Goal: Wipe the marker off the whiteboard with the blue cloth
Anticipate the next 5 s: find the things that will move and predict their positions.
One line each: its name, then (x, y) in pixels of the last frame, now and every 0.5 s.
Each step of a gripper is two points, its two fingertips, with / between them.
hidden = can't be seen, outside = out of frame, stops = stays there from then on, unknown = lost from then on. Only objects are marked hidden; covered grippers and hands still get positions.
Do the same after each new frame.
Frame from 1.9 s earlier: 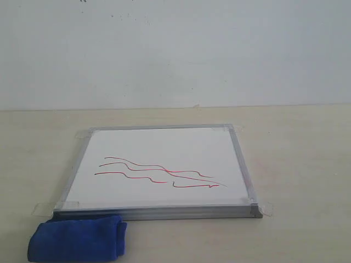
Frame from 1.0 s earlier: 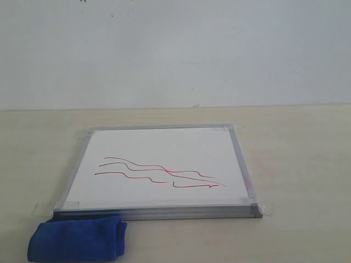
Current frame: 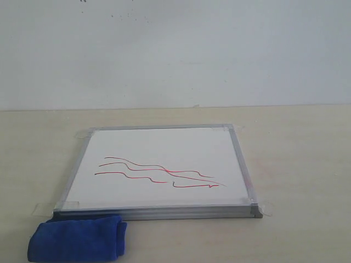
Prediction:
blue cloth: (77, 239) (77, 239) (77, 239) (77, 239) (77, 239) (77, 239) (79, 237) (83, 233) (77, 165) (118, 119) (115, 133)
robot's right gripper: outside (245, 83)/(245, 83) (145, 157)/(145, 157) (83, 203)/(83, 203) (41, 241)/(50, 212) outside/(60, 226) outside/(75, 230) (79, 239)/(82, 229) (68, 167)/(74, 157) (113, 118)/(119, 111) (112, 144)/(115, 136)

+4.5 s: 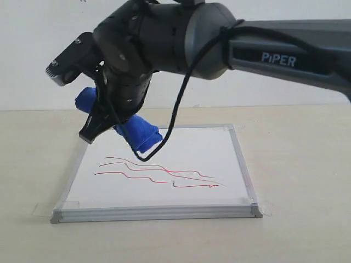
blue cloth: (118, 119) (115, 133) (112, 146) (109, 159) (111, 156) (114, 152) (106, 146) (108, 143) (104, 156) (119, 146) (92, 166)
robot's right gripper: (113, 118)/(119, 111) (112, 144)/(115, 136) (99, 142)/(103, 135) (101, 159)/(105, 153) (91, 173)/(95, 167) (124, 145)/(130, 141) (83, 156)/(90, 152) (99, 135)/(105, 132) (96, 162)/(102, 158) (105, 150)/(112, 147) (76, 184)/(81, 179)

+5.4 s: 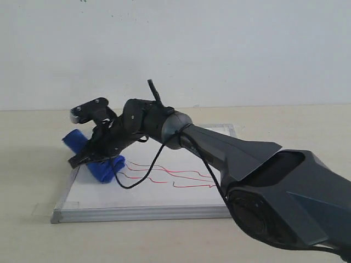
blue cloth: (94, 157) (105, 152) (103, 167) (134, 162) (144, 161) (148, 162) (146, 167) (127, 178) (116, 173) (134, 167) (172, 163)
robot's right gripper: (83, 160)/(89, 156) (103, 149)/(109, 147) (85, 177)/(91, 173) (123, 165)/(129, 162) (131, 159)/(137, 156) (103, 171)/(110, 168) (147, 164)/(152, 160) (114, 188)/(119, 183) (139, 165)/(144, 160) (105, 173)/(111, 169) (159, 160)/(164, 155)

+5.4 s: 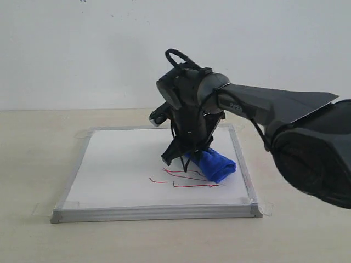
blue cloth: (207, 161) (174, 174) (153, 178) (194, 165) (189, 166) (189, 170) (192, 176) (213, 180) (227, 185) (180, 189) (196, 186)
robot's right gripper: (195, 160)/(200, 155) (151, 178)/(157, 174) (152, 175)/(158, 170) (143, 168)/(150, 165) (151, 166)/(157, 163) (175, 170)/(182, 167) (150, 185)/(157, 182) (204, 183)/(211, 180) (213, 187)/(220, 185) (160, 203)/(166, 198) (165, 195)/(171, 190)

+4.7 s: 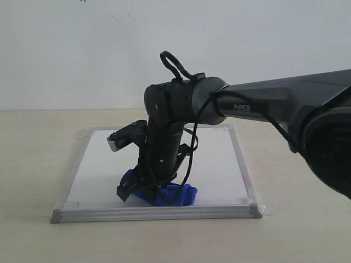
blue cloth: (159, 190) (208, 184) (208, 183) (216, 183) (248, 135) (273, 108) (278, 137) (270, 172) (264, 175) (268, 176) (268, 176)
robot's right gripper: (143, 203)/(149, 199) (212, 183)/(218, 178) (179, 188)/(185, 183) (197, 185)/(203, 181) (222, 129)/(230, 126) (273, 94)/(282, 92) (264, 133)/(272, 133) (253, 163)/(261, 163) (251, 172)/(259, 171) stops

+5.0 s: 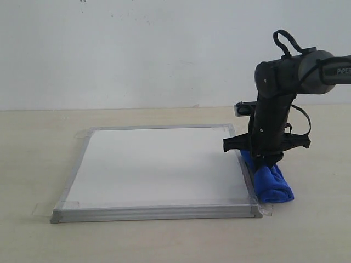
robot's right gripper: (253, 173)/(260, 172) (244, 172)/(265, 173) (246, 168)/(268, 169) (259, 146)/(260, 146) (270, 187)/(270, 187) (260, 172)/(260, 172) (264, 137)/(264, 137) (303, 181)/(303, 181) (337, 242)/(337, 242) outside outside

